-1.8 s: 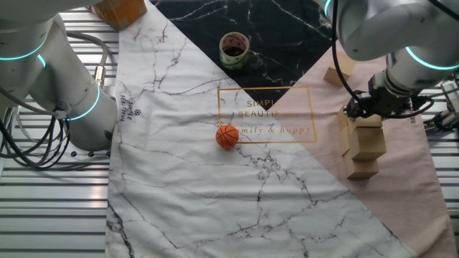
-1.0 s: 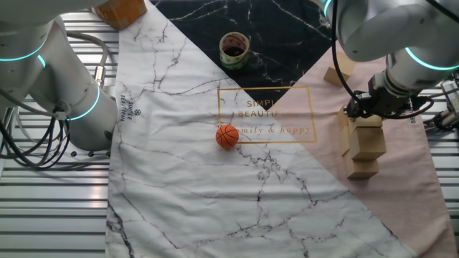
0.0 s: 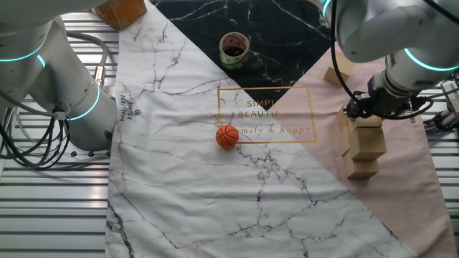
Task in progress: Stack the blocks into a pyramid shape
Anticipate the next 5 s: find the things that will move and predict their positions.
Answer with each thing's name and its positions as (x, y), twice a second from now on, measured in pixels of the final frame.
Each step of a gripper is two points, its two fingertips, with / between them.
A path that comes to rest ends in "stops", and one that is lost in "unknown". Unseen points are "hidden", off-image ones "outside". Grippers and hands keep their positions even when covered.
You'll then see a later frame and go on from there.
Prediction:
gripper: (352, 119)/(375, 120) (352, 119)/(375, 120) (352, 119)/(376, 120) (352, 117)/(377, 118) (360, 108)/(385, 109) (362, 88)/(387, 91) (360, 65)/(384, 72) (355, 55)/(380, 66) (349, 53)/(384, 66) (348, 54)/(384, 67) (351, 56)/(381, 67)

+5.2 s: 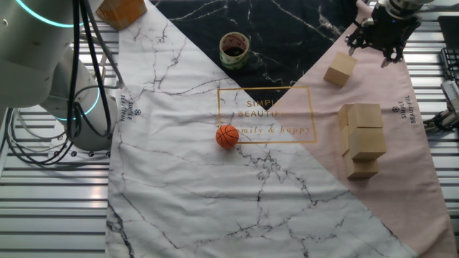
gripper: (351, 57)/(379, 67) (351, 58)/(379, 66) (338, 60)/(365, 71) (335, 56)/(361, 68) (333, 56)/(360, 67) (331, 59)/(358, 70) (330, 60)/(356, 71) (329, 62)/(355, 73) (329, 64)/(352, 75) stops

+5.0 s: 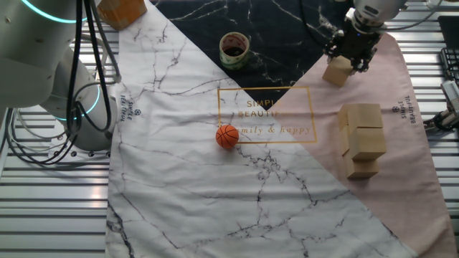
wooden cube block: (339, 69) (344, 63) (345, 60) (352, 59) (356, 59) (359, 63) (362, 67) stops
gripper: (331, 65)/(349, 75) (336, 58)/(353, 69) (339, 53)/(356, 67) (347, 50)/(361, 66) (353, 49)/(365, 68) (354, 59)/(366, 78) (360, 56)/(372, 75) stops

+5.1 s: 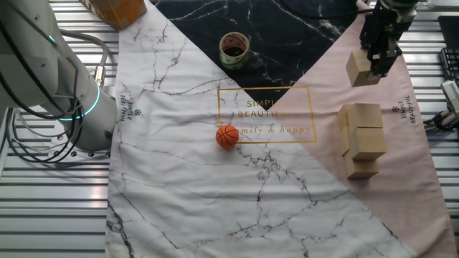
wooden cube block: (363, 68) (369, 75) (374, 85) (378, 91) (379, 93) (377, 92) (377, 92) (377, 91) (377, 94) (373, 102) (370, 110)
gripper: (363, 58)/(370, 77) (367, 64)/(375, 83) (372, 74)/(380, 93) (378, 81)/(386, 102) (380, 82)/(388, 102) (374, 82)/(383, 102) (375, 81)/(383, 101) (376, 81)/(381, 101) (376, 81)/(382, 102) (368, 96)/(374, 118) (370, 98)/(377, 120)

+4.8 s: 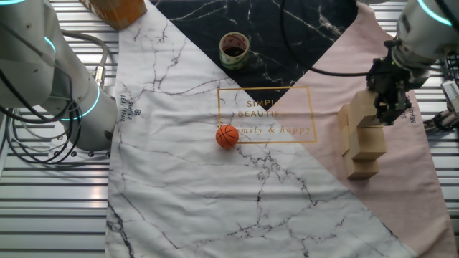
wooden cube block: (369, 108) (370, 112) (373, 115) (375, 116) (376, 116) stops
gripper: (369, 97)/(376, 120) (370, 101)/(376, 123) (373, 104)/(378, 127) (375, 105)/(380, 128) stops

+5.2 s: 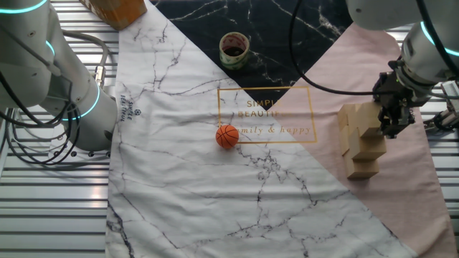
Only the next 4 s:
gripper: (374, 108)/(379, 131) (373, 108)/(379, 131) (373, 102)/(382, 135) (372, 94)/(384, 133) (372, 91)/(385, 130) (364, 78)/(371, 115) (344, 64)/(347, 90) (340, 75)/(341, 80) (333, 78)/(333, 78)

